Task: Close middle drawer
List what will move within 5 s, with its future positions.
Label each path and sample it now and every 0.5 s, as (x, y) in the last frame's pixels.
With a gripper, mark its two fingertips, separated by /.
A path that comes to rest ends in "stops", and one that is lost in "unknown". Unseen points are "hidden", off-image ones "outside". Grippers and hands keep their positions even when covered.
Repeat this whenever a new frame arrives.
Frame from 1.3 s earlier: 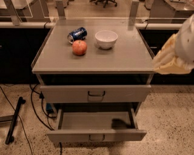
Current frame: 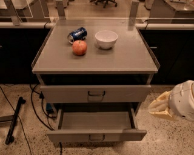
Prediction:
gray drawer with black handle: (96, 124) (96, 124) (96, 124) (96, 124) (96, 124) (96, 124) (96, 124) (96, 124) (96, 123) (96, 121) (96, 118)
robot gripper: (149, 107)/(149, 112) (141, 114)/(141, 120) (136, 123)/(136, 127) (132, 129)/(132, 132) (132, 131)/(131, 134) (132, 135)/(132, 138) (132, 138)/(132, 140) (129, 138)/(130, 141) (126, 136)/(126, 139) (122, 132)/(122, 134) (119, 127)/(119, 129)

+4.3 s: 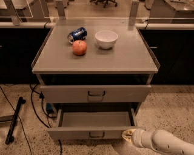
gray drawer with black handle: (96, 122) (96, 119) (96, 116) (96, 114) (96, 113) stops
robot gripper: (123, 133)/(123, 136) (120, 128)/(120, 131) (118, 123)/(118, 125) (117, 120)/(117, 122) (116, 117)/(116, 119) (117, 118)/(117, 121) (120, 128)/(120, 131) (119, 129)/(119, 132) (119, 127)/(119, 135) (120, 122)/(119, 140) (123, 114)/(123, 148)

